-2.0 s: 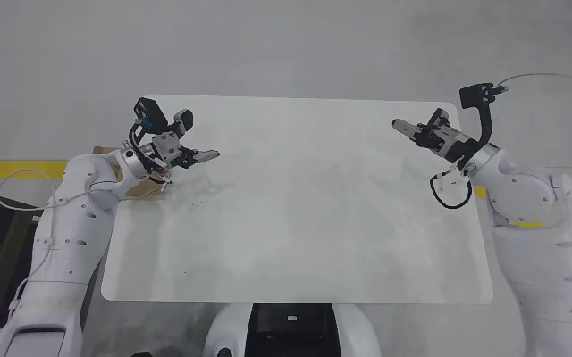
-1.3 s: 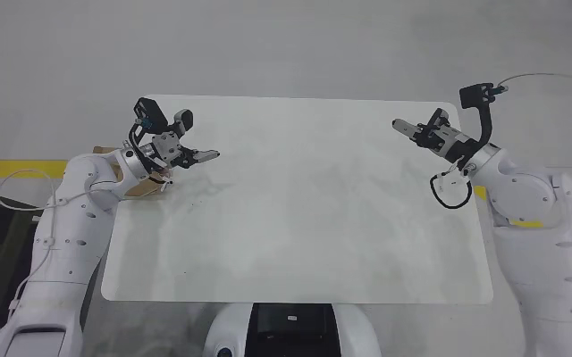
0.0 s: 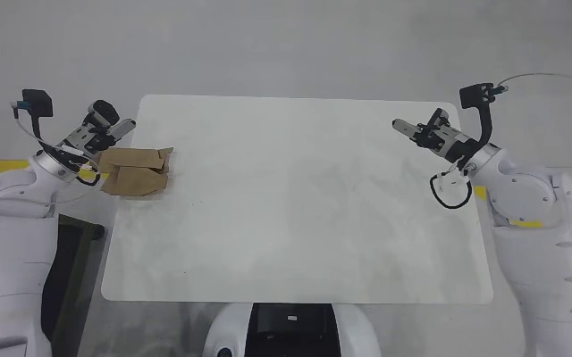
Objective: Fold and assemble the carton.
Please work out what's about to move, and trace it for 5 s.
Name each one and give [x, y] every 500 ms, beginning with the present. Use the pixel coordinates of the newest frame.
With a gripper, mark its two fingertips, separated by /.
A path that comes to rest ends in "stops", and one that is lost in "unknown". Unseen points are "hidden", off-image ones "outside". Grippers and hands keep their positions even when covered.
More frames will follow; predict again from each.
brown cardboard carton: [133, 170] [133, 170] [133, 170] [133, 170] [133, 170] [133, 167] [130, 151] [142, 122] [183, 101] [233, 107] [270, 130]
robot's left gripper: [110, 106]/[133, 123] [93, 108]/[112, 112] [50, 130]/[53, 108] [60, 163]/[72, 133] [85, 179]/[97, 147] [99, 170]/[105, 151] [93, 143]/[93, 143] [99, 102]/[99, 102] [142, 73]/[142, 73] [203, 71]/[203, 71] [246, 95]/[246, 95]

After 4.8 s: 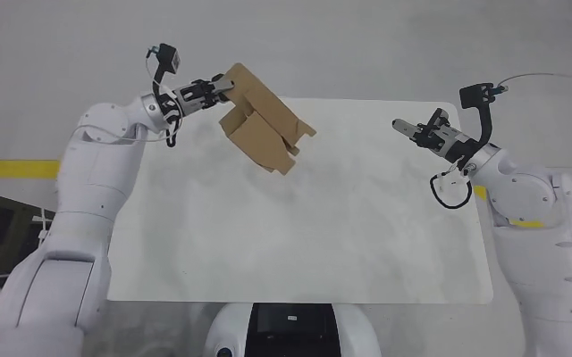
brown cardboard carton: [265, 121] [277, 142] [277, 142] [277, 142] [287, 163] [293, 181] [298, 194] [300, 201] [302, 209] [301, 208] [308, 181]
robot's left gripper: [234, 83]/[234, 83] [252, 101]/[252, 101] [252, 101]/[252, 101] [252, 101]/[252, 101] [263, 115]/[263, 115] [284, 144]/[284, 144] [288, 144]/[288, 143] [298, 157]/[298, 157] [297, 159]/[297, 159] [298, 159]/[298, 159] [284, 144]/[285, 132]
robot's right gripper: [393, 124]/[426, 116] [393, 124]/[426, 116] [393, 124]/[426, 116] [392, 125]/[426, 116] [363, 149]/[378, 142] [347, 173]/[348, 169] [342, 163]/[343, 165] [325, 180]/[323, 185] [317, 186]/[315, 192] [308, 193]/[308, 193] [312, 177]/[312, 177]

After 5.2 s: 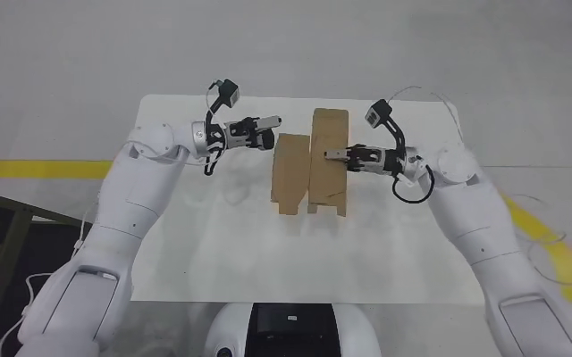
brown cardboard carton: [312, 164] [328, 146] [335, 139] [332, 134] [327, 125] [327, 125] [328, 128] stops
robot's left gripper: [274, 138]/[279, 120] [276, 143]/[287, 121] [276, 143]/[287, 121] [279, 142]/[289, 117] [281, 139]/[289, 109] [281, 133]/[282, 101] [283, 130]/[282, 99] [283, 130]/[284, 100] [284, 135]/[289, 106] [284, 141]/[292, 114] [287, 140]/[294, 120]
robot's right gripper: [325, 154]/[324, 154] [350, 131]/[350, 132] [349, 132]/[349, 132] [346, 122]/[346, 122] [342, 121]/[342, 121] [343, 123]/[343, 124] [339, 127]/[339, 127] [335, 129]/[335, 129] stops

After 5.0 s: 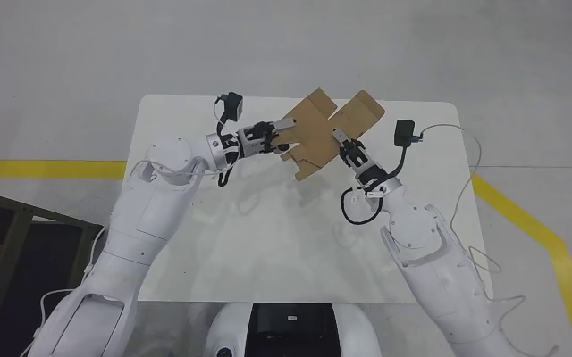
brown cardboard carton: [325, 131] [325, 130] [325, 130] [324, 130] [315, 138] [294, 160] [297, 181] [299, 186] [301, 193] [303, 202] [301, 204]
robot's left gripper: [287, 140]/[294, 120] [288, 137]/[293, 122] [290, 133]/[292, 127] [291, 129]/[291, 129] [292, 133]/[292, 132] [282, 147]/[282, 147] [286, 169]/[286, 169] [286, 174]/[286, 174] [287, 177]/[287, 176] [291, 189]/[291, 189] [293, 191]/[293, 191]
robot's right gripper: [334, 129]/[335, 130] [334, 129]/[334, 130] [334, 129]/[334, 129] [336, 129]/[336, 130] [352, 117]/[361, 140] [358, 120]/[357, 145] [364, 137]/[337, 165] [365, 140]/[333, 168] [358, 153]/[328, 175] [354, 170]/[326, 186] [350, 177]/[319, 192]

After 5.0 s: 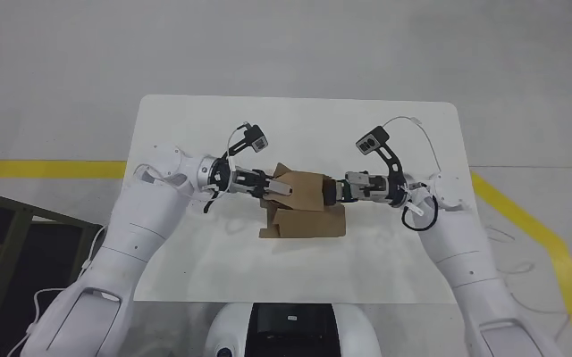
brown cardboard carton: [301, 204] [312, 197] [313, 199] stops
robot's left gripper: [293, 191]/[293, 191] [292, 191]/[292, 191] [293, 192]/[293, 191] [293, 193]/[293, 192] [294, 194]/[294, 194] [294, 194]/[294, 194] [291, 196]/[285, 188] [289, 196]/[273, 188] [294, 200]/[282, 193] [290, 195]/[277, 188] [282, 188]/[270, 176]
robot's right gripper: [350, 177]/[319, 192] [360, 170]/[318, 185] [347, 179]/[312, 192] [328, 186]/[307, 193] [311, 192]/[306, 194] [308, 192]/[308, 192] [306, 190]/[306, 191] [302, 191]/[302, 191] [292, 199]/[292, 199] [296, 194]/[296, 194] [304, 190]/[304, 191]

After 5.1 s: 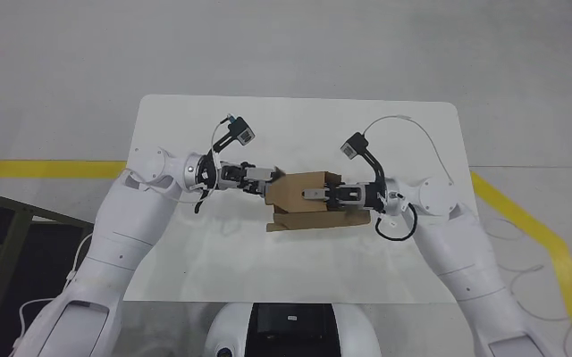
brown cardboard carton: [314, 202] [312, 203] [310, 205] [307, 206] [315, 191] [322, 175] [322, 168] [321, 163] [315, 164] stops
robot's left gripper: [281, 187]/[271, 174] [281, 182]/[273, 169] [284, 185]/[275, 173] [279, 175]/[271, 166] [281, 179]/[274, 172] [285, 183]/[276, 175] [293, 190]/[285, 184] [298, 195]/[291, 188] [295, 192]/[287, 184] stops
robot's right gripper: [302, 194]/[302, 194] [295, 207]/[295, 207] [289, 211]/[289, 211] [296, 198]/[296, 198] [303, 180]/[303, 180] [313, 162]/[313, 162] [318, 154]/[318, 154] [312, 156]/[312, 156] [304, 163]/[304, 163] stops

